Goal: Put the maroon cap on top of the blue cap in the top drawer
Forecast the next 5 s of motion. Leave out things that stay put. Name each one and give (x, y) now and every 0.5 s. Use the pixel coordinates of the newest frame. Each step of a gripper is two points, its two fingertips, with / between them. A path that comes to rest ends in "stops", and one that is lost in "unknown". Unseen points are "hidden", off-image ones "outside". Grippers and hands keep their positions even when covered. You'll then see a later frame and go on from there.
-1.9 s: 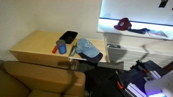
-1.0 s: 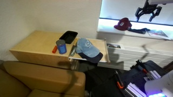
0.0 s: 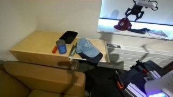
maroon cap: (123, 25) (123, 25) (123, 25) (123, 25) (123, 25) (123, 25) (123, 25) (123, 24) (128, 14) (136, 4) (142, 0)
gripper: (135, 22)/(126, 20) (132, 19)/(125, 17) (133, 19)/(126, 18) (131, 20)/(124, 19) (130, 22)/(124, 21) (131, 23)/(125, 21) (129, 23)/(125, 22) (127, 23)/(127, 23) (131, 13)/(131, 13) outside outside

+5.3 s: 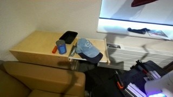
maroon cap: (144, 1) (146, 1) (134, 3) (120, 7) (110, 14) (103, 24) (97, 32) (92, 35) (91, 41) (90, 43) (89, 44)
gripper: outside outside outside (112, 1)/(112, 0) (108, 5)/(108, 4) (98, 18)/(98, 18) (97, 23)/(97, 22) (91, 25)/(91, 25) (91, 32)/(91, 32) (90, 35)/(90, 35) (87, 38)/(87, 38)

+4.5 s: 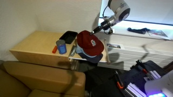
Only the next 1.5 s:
maroon cap: (90, 43) (89, 44) (88, 45) (87, 46)
gripper: (91, 35)/(91, 35) (87, 38)/(87, 38) (89, 40)/(88, 39) (93, 28)/(92, 25)

